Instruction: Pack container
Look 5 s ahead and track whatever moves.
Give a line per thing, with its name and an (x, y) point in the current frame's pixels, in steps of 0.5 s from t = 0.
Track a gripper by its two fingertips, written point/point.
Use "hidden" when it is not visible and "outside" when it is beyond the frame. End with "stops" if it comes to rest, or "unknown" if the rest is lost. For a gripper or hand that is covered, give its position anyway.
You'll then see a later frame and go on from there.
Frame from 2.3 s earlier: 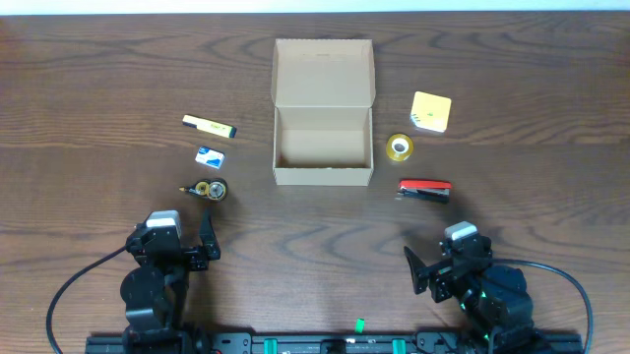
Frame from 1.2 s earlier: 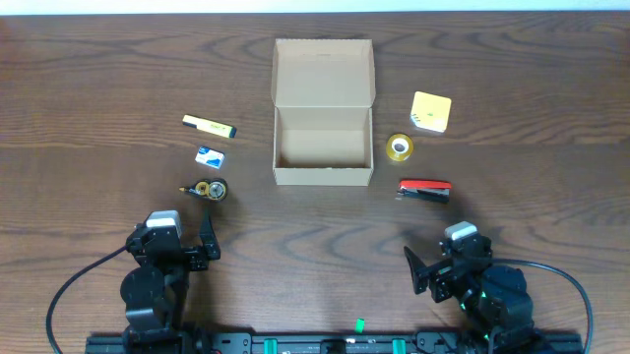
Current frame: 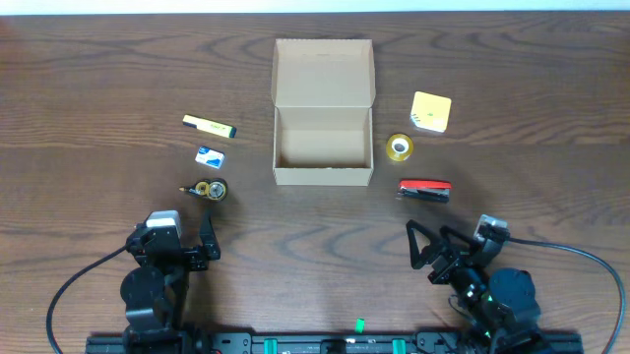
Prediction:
yellow sticky note pad: (430, 112) (430, 112) (430, 112) (430, 112) (430, 112) (431, 112) (432, 113) (432, 103) (432, 68) (328, 90) (304, 123)
robot's right gripper: (411, 223)/(441, 228) (404, 210)/(443, 219) (423, 116)/(468, 128) (414, 93)/(456, 106) (416, 103)/(455, 118) (415, 110)/(454, 123) (411, 112)/(448, 117) (412, 112)/(447, 117) (409, 64)/(446, 68) (300, 97)/(339, 91) (282, 127)/(321, 125)

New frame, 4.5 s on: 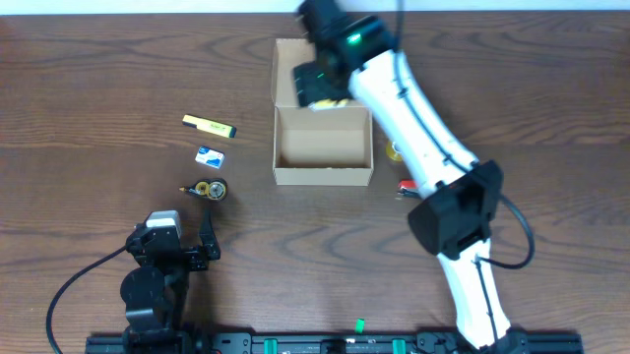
yellow sticky note pad: (328, 90) (304, 123) (306, 144) (304, 148) (305, 159) stops
robot's right gripper: (300, 97)/(339, 91) (282, 127)/(321, 125) (287, 146)/(324, 146) (286, 150)/(323, 151) (284, 152)/(327, 153) (294, 146)/(337, 146) (305, 124)/(353, 117) (329, 116)/(377, 106) (354, 109)/(405, 91) (392, 182)/(434, 151) (402, 215)/(429, 181)

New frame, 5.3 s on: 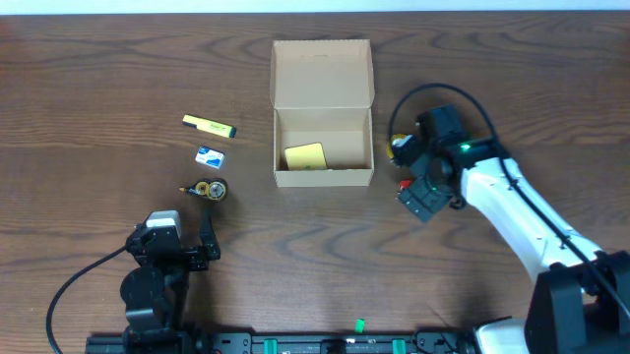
red and black stapler: (424, 191) (424, 191) (424, 190) (424, 189) (424, 189) (426, 192) (421, 139) (366, 112) hidden hidden hidden
robot's right gripper: (417, 204)/(450, 172) (419, 204)/(445, 169) (417, 212)/(433, 179) (419, 202)/(429, 177) (418, 195)/(424, 180) (419, 193)/(424, 183) (412, 143)/(420, 132) (345, 105)/(351, 92) (313, 125)/(314, 112) (298, 141)/(297, 128) (304, 137)/(304, 125)

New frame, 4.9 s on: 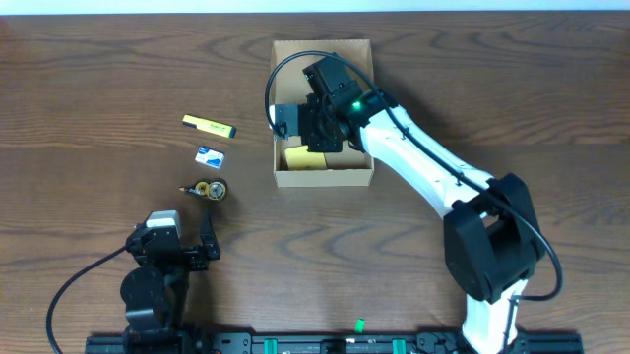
robot's right gripper: (304, 136)/(304, 124) (303, 139)/(303, 127) (304, 136)/(304, 125) (302, 136)/(303, 117) (301, 135)/(302, 118) (301, 134)/(307, 119) (362, 162)/(362, 162) (402, 150)/(404, 149) (385, 167)/(428, 158) (378, 147)/(421, 141) (381, 145)/(422, 139)

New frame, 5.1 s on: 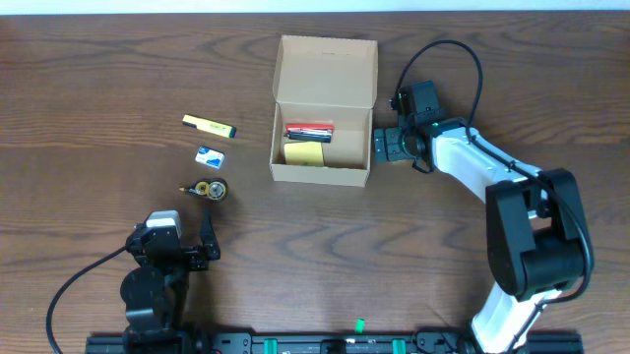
yellowish tape roll: (399, 149) hidden (405, 147) hidden hidden hidden (348, 139) (350, 135) (351, 131) (350, 149) (350, 149)
robot's right gripper: (381, 145)/(421, 140) (388, 147)/(415, 144) (393, 151)/(416, 149) (359, 93)/(386, 89) (319, 103)/(346, 102) (328, 131)/(353, 132) (337, 139)/(361, 139) (342, 125)/(366, 126) (340, 125)/(369, 125) (335, 126)/(364, 126) (319, 92)/(351, 87)

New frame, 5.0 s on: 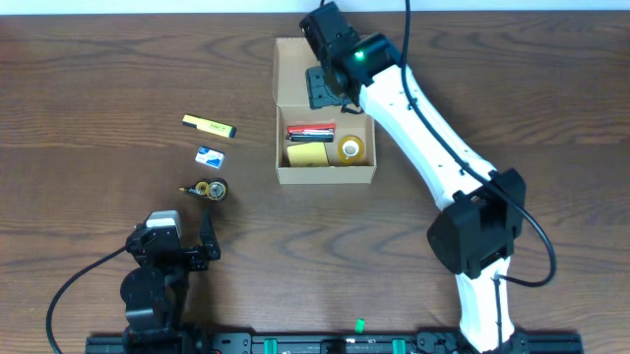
robot's left gripper: (155, 215)/(206, 212) (155, 215)/(206, 212) (155, 215)/(206, 212) (155, 215)/(206, 212) (155, 215)/(206, 212) (155, 215)/(206, 212) (155, 215)/(206, 212) (155, 215)/(205, 212) (181, 214)/(226, 214) (192, 205)/(232, 209) (172, 178)/(216, 169)
robot's right gripper: (319, 92)/(351, 87) (314, 103)/(342, 85) (316, 120)/(345, 97) (344, 217)/(378, 189) (398, 235)/(446, 206) (390, 233)/(437, 195) stops

